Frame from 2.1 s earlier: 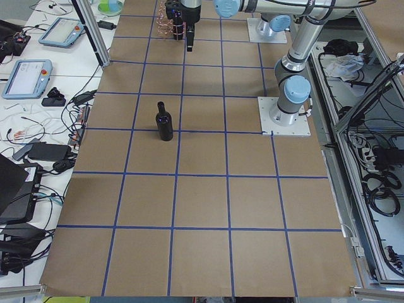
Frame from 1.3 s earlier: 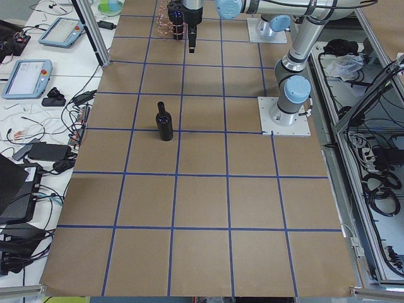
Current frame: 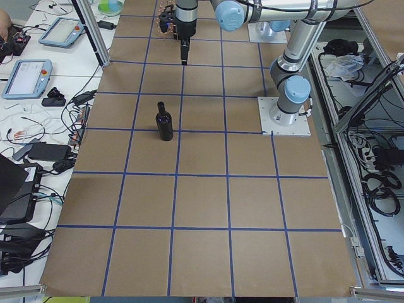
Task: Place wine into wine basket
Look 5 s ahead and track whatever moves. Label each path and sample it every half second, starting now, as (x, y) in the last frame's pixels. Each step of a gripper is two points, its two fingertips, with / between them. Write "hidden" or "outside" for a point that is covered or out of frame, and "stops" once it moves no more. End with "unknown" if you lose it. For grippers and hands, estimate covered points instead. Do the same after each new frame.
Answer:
dark wine bottle: (164, 123) (164, 123) (164, 123) (164, 123) (164, 123) (164, 123) (164, 122) (164, 121) (166, 106) (172, 87) (183, 74)
robot's left gripper: (183, 67)/(184, 54) (167, 88)/(170, 73) (162, 104)/(164, 88) (160, 112)/(162, 96) (160, 116)/(162, 100) (162, 117)/(163, 106) (163, 117)/(164, 110) (163, 115)/(163, 109) (166, 102)/(166, 96) (170, 75)/(170, 70) (179, 53)/(179, 48)

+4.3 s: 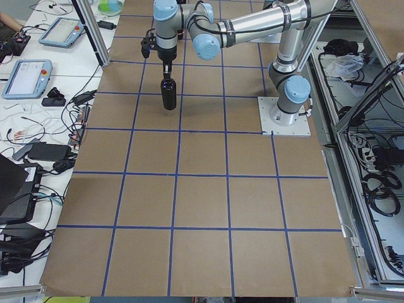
dark wine bottle: (169, 91) (180, 78) (191, 65) (201, 55) (205, 55) (208, 56) (211, 56) stops
robot's left gripper: (168, 83)/(169, 77) (175, 59)/(176, 54) (188, 47)/(188, 43) (201, 46)/(202, 42) (206, 45)/(207, 41) (207, 47)/(208, 43) (209, 48)/(210, 41) (211, 44)/(212, 33) (197, 43)/(197, 30) (190, 56)/(189, 43) (192, 63)/(189, 50)
robot's right gripper: outside outside outside outside outside outside outside outside outside outside (199, 19)/(203, 10)

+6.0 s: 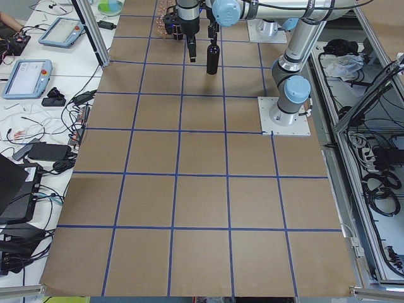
dark wine bottle: (213, 56) (213, 56) (213, 56) (207, 51) (201, 41) (195, 28) hidden hidden hidden hidden hidden
robot's right gripper: (212, 42)/(217, 32) (213, 43)/(216, 35) (214, 42)/(215, 38) (210, 39)/(212, 35) (200, 23)/(201, 20) (197, 5)/(198, 2) outside outside outside outside outside

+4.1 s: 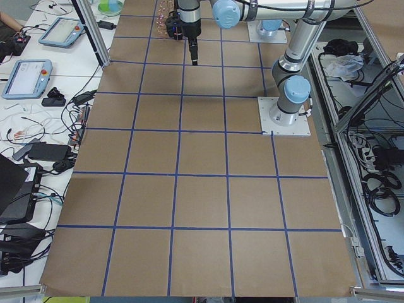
robot's left gripper: (195, 65)/(194, 53) (195, 66)/(194, 53) (195, 66)/(194, 54) (195, 64)/(193, 52) (195, 64)/(194, 52) (195, 63)/(193, 51) (192, 55)/(192, 44) stops

